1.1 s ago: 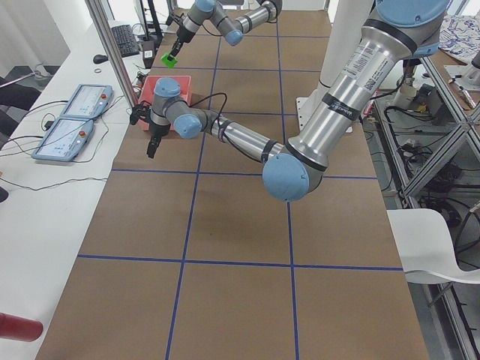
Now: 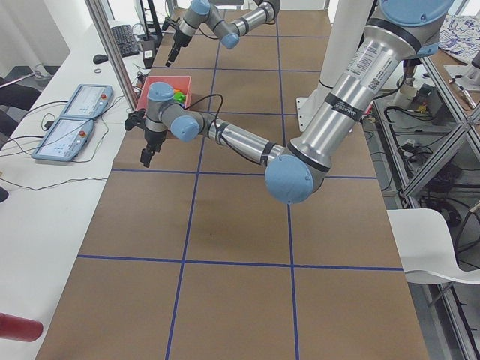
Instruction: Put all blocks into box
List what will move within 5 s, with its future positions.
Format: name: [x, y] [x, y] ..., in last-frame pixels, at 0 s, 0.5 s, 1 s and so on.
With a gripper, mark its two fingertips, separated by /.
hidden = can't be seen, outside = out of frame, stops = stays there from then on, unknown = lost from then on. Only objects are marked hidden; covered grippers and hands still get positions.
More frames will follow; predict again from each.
robot's left gripper: [147, 166]/[157, 152] [150, 187]/[163, 173] [161, 207]/[175, 189] [166, 216]/[176, 196] [169, 232]/[178, 210] [171, 247]/[184, 225] [178, 263]/[193, 239] [197, 265]/[209, 240] stops
robot's right gripper: [166, 67]/[169, 59] [179, 51]/[181, 43] [199, 26]/[199, 19] [219, 14]/[218, 7] [224, 12]/[223, 3] [229, 10]/[229, 4] [234, 10]/[235, 4] [238, 9]/[239, 4] [238, 8]/[239, 2] [240, 4]/outside [242, 3]/outside

